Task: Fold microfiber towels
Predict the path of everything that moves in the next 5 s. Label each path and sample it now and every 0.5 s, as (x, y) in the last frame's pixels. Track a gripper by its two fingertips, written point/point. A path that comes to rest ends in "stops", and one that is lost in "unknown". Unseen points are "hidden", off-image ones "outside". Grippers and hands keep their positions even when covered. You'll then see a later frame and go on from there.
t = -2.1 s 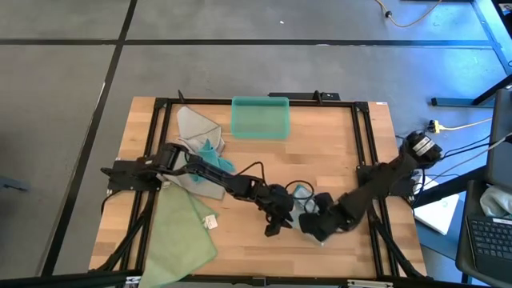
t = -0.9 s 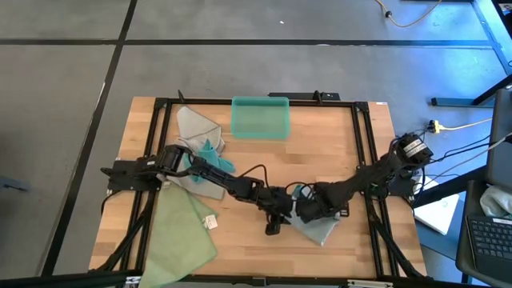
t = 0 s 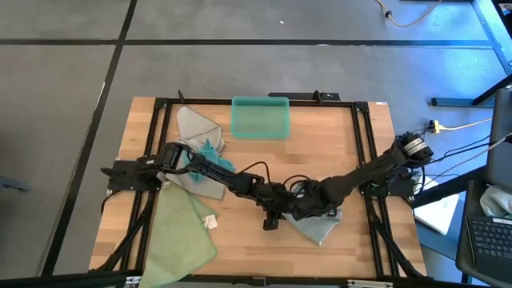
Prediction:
light blue towel: (310, 214) (310, 214) (310, 213) (310, 213) (310, 213) (310, 213) (310, 213) (310, 214) (309, 215) (303, 221) (299, 224)
robot's left gripper: (287, 213)/(286, 219) (285, 208)/(284, 213) (285, 204)/(286, 209) (282, 200)/(285, 205) (283, 200)/(286, 205) (285, 201)/(288, 206) (286, 210)/(287, 216) (286, 209)/(287, 216) (284, 217)/(284, 218) (282, 229)/(282, 229) (279, 237)/(279, 237)
robot's right gripper: (301, 212)/(307, 213) (306, 222)/(313, 221) (315, 263)/(320, 261) (317, 262)/(322, 260) (321, 268)/(326, 266) (320, 270)/(326, 267) (320, 269)/(326, 267) (321, 269)/(326, 267) (321, 268)/(327, 265) (319, 252)/(324, 250) (330, 253)/(335, 249)

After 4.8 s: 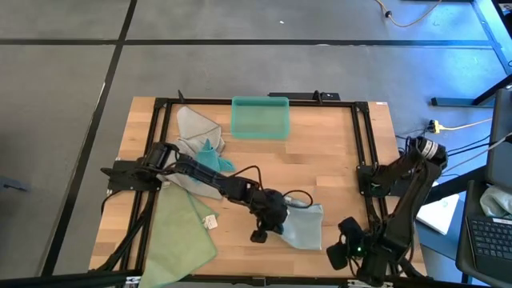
light blue towel: (300, 224) (297, 224) (294, 225) (292, 227) (291, 229) (292, 229) (290, 213) (283, 187) (279, 162) (270, 150) (262, 138)
robot's left gripper: (281, 234)/(281, 234) (277, 240)/(277, 240) (276, 243)/(276, 243) (272, 248)/(272, 248) (272, 247)/(272, 247) (271, 239)/(271, 239) (271, 199)/(271, 199) (259, 167)/(259, 167) (255, 145)/(255, 145) (243, 127)/(243, 127) (237, 118)/(237, 118)
robot's right gripper: (334, 252)/(339, 249) (323, 257)/(328, 249) (319, 261)/(324, 247) (310, 255)/(316, 245) (312, 255)/(313, 254) (313, 250)/(313, 250) (313, 221)/(313, 221) (314, 189)/(314, 189) (301, 157)/(301, 157) (282, 135)/(282, 135) (275, 126)/(275, 126)

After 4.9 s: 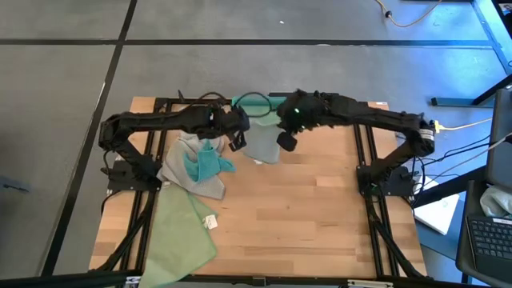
light blue towel: (262, 141) (261, 129) (261, 121) (260, 119) (258, 118) (260, 118) (260, 118) (260, 119) (263, 122) stops
robot's left gripper: (237, 121)/(237, 121) (235, 108)/(235, 108) (245, 106)/(245, 106) (238, 99)/(239, 99) (240, 103)/(241, 104) (237, 99)/(239, 102) (250, 113)/(252, 115) (249, 99)/(250, 100) (237, 104)/(237, 104) (238, 119)/(238, 119) (238, 123)/(238, 123)
robot's right gripper: (278, 127)/(278, 127) (276, 110)/(276, 110) (283, 100)/(283, 100) (280, 104)/(281, 104) (280, 102)/(280, 102) (277, 98)/(279, 94) (267, 112)/(269, 109) (270, 125)/(272, 123) (276, 136)/(276, 136) (273, 126)/(273, 125) (276, 119)/(276, 119)

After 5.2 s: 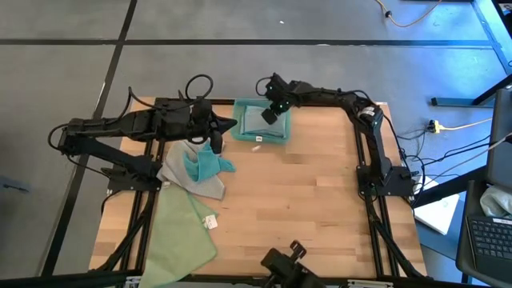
robot's left gripper: (237, 122)/(237, 122) (231, 123)/(231, 123) (206, 133)/(208, 136) (199, 141)/(202, 148) (203, 148)/(208, 152) (205, 155)/(210, 159) (201, 153)/(206, 158) (201, 152)/(206, 156) (194, 147)/(199, 153) (199, 146)/(205, 154) (195, 147)/(201, 155)
robot's right gripper: (273, 110)/(274, 109) (258, 104)/(259, 103) (270, 114)/(270, 114) (287, 134)/(287, 134) (286, 154)/(287, 154) (269, 139)/(270, 139) (272, 134)/(273, 133) (273, 143)/(274, 142) (281, 129)/(281, 129) (294, 134)/(294, 133) (297, 146)/(297, 146)

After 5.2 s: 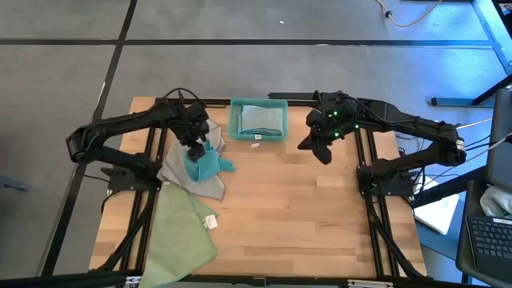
teal towel: (206, 162) (206, 162) (206, 162) (206, 163) (213, 165) (229, 168) (246, 172) (239, 182) (256, 157) (236, 200) (242, 209)
robot's left gripper: (198, 146)/(202, 155) (202, 149)/(203, 158) (200, 153)/(202, 162) (205, 152)/(207, 159) (197, 164)/(197, 164) (221, 154)/(221, 154) (224, 149)/(224, 149) (239, 160)/(239, 160) (253, 136)/(253, 136) (230, 181)/(230, 181) (241, 167)/(241, 167)
robot's right gripper: (298, 149)/(298, 149) (298, 154)/(298, 153) (298, 152)/(298, 151) (298, 152)/(298, 151) (298, 152)/(298, 151) (296, 150)/(296, 149) (276, 136)/(276, 135) (255, 139)/(253, 130) (258, 149)/(256, 141) (272, 147)/(271, 139) (272, 146)/(271, 138)

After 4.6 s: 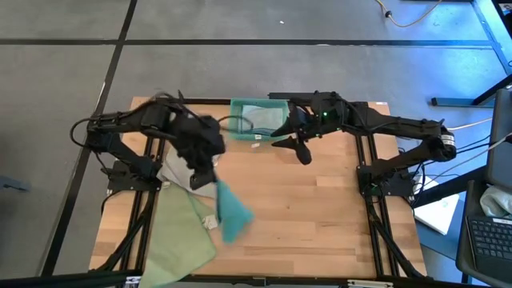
teal towel: (230, 212) (245, 208) (260, 205) (275, 201) (275, 202) (274, 203) (274, 204) (280, 196) (288, 188) stops
robot's left gripper: (215, 181)/(215, 181) (251, 163)/(251, 163) (252, 193)/(252, 195) (247, 169)/(247, 172) (247, 174)/(248, 177) (245, 180)/(246, 183) (246, 177)/(246, 180) (246, 177)/(246, 180) (255, 167)/(256, 170) (291, 155)/(290, 159) (295, 162)/(293, 165)
robot's right gripper: (271, 145)/(270, 137) (276, 148)/(275, 140) (293, 155)/(292, 147) (298, 178)/(297, 172) (291, 191)/(290, 183) (292, 201)/(292, 195) (293, 199)/(293, 199) (289, 183)/(289, 183) (295, 179)/(295, 179) (293, 174)/(293, 174) (300, 169)/(299, 169)

